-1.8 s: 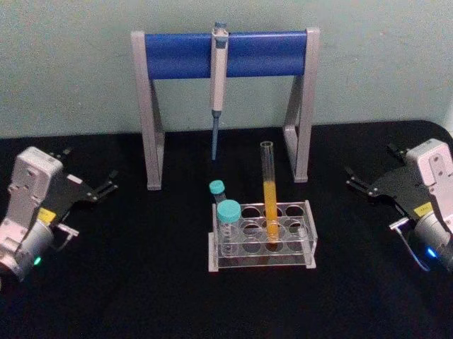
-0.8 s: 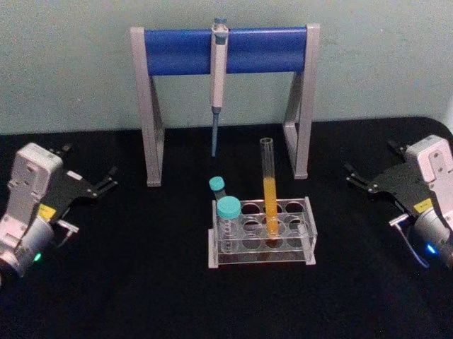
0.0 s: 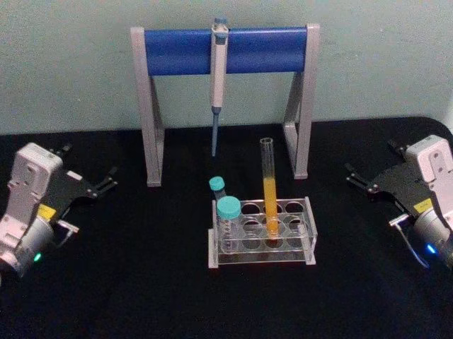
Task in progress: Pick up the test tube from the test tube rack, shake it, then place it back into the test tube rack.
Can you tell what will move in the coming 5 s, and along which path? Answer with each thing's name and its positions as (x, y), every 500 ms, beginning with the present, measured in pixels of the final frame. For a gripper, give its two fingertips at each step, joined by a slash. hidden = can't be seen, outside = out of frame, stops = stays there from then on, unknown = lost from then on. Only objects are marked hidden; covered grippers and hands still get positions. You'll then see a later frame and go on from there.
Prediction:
robot's right gripper: (352, 172)/(392, 150) (352, 172)/(392, 150) (352, 172)/(392, 150) (353, 173)/(393, 151) (342, 185)/(381, 163) (305, 203)/(338, 177) (274, 203)/(304, 175) (256, 190)/(286, 165) (249, 191)/(280, 167) (249, 192)/(279, 168) (253, 188)/(274, 172)

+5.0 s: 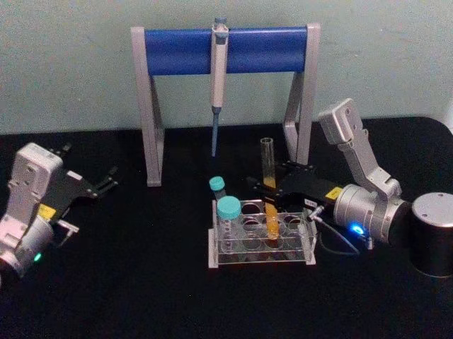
glass test tube with orange liquid: (270, 191) (271, 190) (272, 189) (275, 190) (279, 173) (280, 151) (290, 141) (306, 161) (273, 158) (287, 134) (279, 150)
robot's right gripper: (253, 188)/(274, 172) (261, 183)/(268, 177) (261, 183)/(269, 177) (264, 185)/(271, 179) (268, 169)/(277, 163) (270, 138)/(278, 132) (273, 129)/(282, 123) (292, 154)/(301, 147) (259, 153)/(268, 145) (276, 128)/(285, 123) (300, 145)/(309, 139)

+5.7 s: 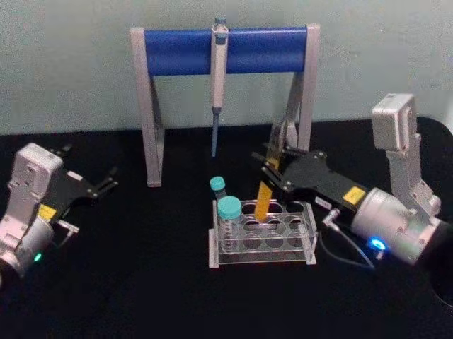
glass test tube with orange liquid: (269, 173) (279, 141) (289, 141) (312, 167) (290, 155) (280, 145) (287, 140) (287, 139) (286, 141) (284, 152) (283, 162)
robot's right gripper: (258, 162)/(266, 155) (267, 135)/(277, 129) (278, 134)/(288, 128) (300, 158)/(309, 152) (263, 162)/(271, 155) (274, 131)/(283, 126) (276, 132)/(286, 126) (276, 132)/(286, 127) (275, 133)/(285, 127) (273, 149)/(282, 143) (271, 157)/(279, 151)

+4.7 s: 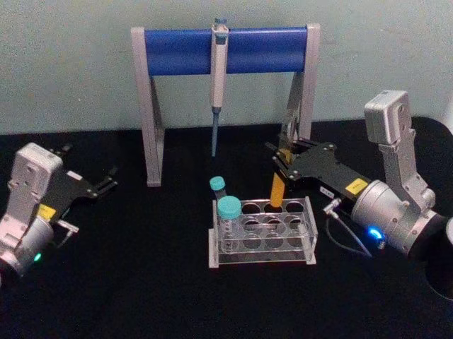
glass test tube with orange liquid: (284, 158) (282, 165) (280, 172) (279, 182) (278, 192) (277, 199) (278, 197) (277, 194) (275, 190) stops
robot's right gripper: (272, 153)/(281, 147) (271, 160)/(279, 153) (269, 166)/(278, 160) (269, 175)/(277, 169) (267, 185)/(276, 179) (267, 191)/(275, 186) (264, 192)/(277, 183) (256, 197)/(284, 177) (253, 200)/(288, 176) (294, 199)/(330, 177) (333, 200)/(375, 183)

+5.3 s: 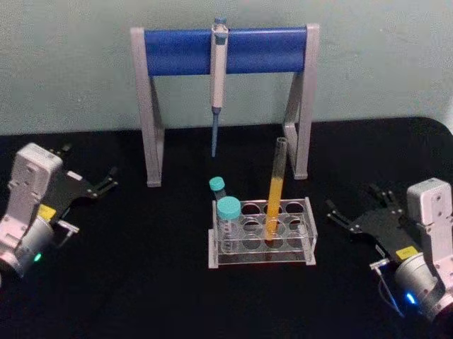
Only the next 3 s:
robot's right gripper: (332, 210)/(373, 194) (326, 219)/(366, 204) stops

